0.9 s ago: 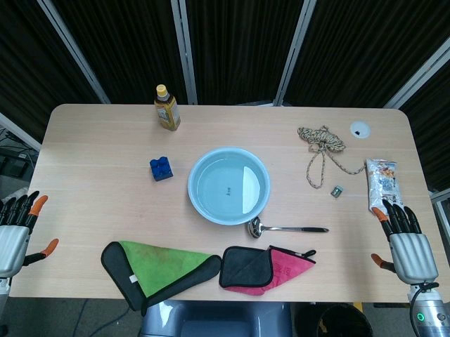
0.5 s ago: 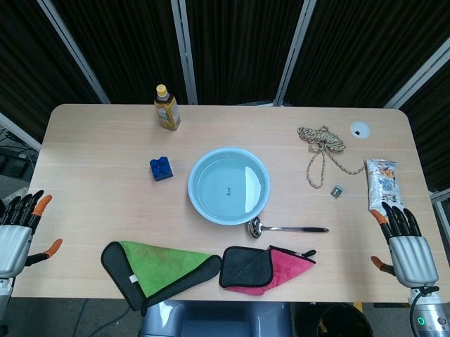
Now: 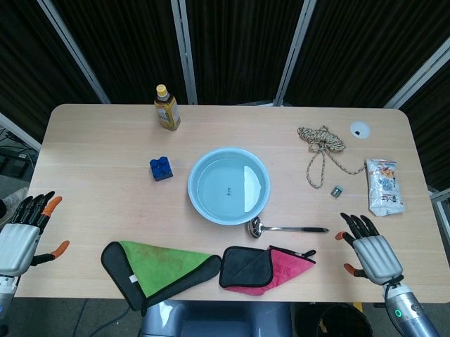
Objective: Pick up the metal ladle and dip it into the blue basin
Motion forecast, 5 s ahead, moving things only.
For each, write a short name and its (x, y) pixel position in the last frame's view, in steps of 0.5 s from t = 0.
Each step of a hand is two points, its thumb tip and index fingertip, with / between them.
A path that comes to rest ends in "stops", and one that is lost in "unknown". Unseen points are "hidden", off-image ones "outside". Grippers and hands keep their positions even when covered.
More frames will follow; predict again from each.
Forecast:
metal ladle with black handle: (287, 228) (287, 228) (287, 228) (287, 228) (287, 228) (287, 228) (287, 228) (288, 230) (291, 232) (296, 230) (307, 227)
left robot hand: (68, 242)/(60, 197) (71, 240)/(66, 197) (74, 241)/(71, 198) (77, 243)/(76, 200) (76, 244)/(74, 200) stops
right robot hand: (345, 265)/(337, 238) (331, 248)/(324, 227) (318, 242)/(312, 223) (306, 241)/(301, 223) (294, 240)/(290, 223) (292, 237)/(288, 221) (292, 235)/(288, 222) (292, 232)/(290, 226) (295, 233)/(293, 228) (303, 232)/(301, 227) (314, 229)/(313, 224)

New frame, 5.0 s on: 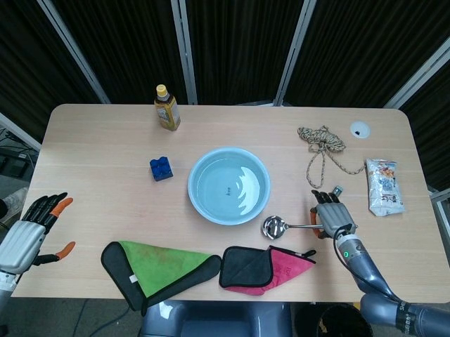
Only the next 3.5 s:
metal ladle with black handle: (307, 227) (321, 220) (329, 208) (321, 200) (287, 201) (266, 200) (250, 203) (245, 202)
right robot hand: (314, 229)/(313, 224) (328, 223)/(327, 218) (335, 210)/(335, 205) (328, 202)/(328, 197) (297, 204)/(296, 198) (273, 203)/(273, 197) (258, 204)/(257, 198) (254, 203)/(253, 198)

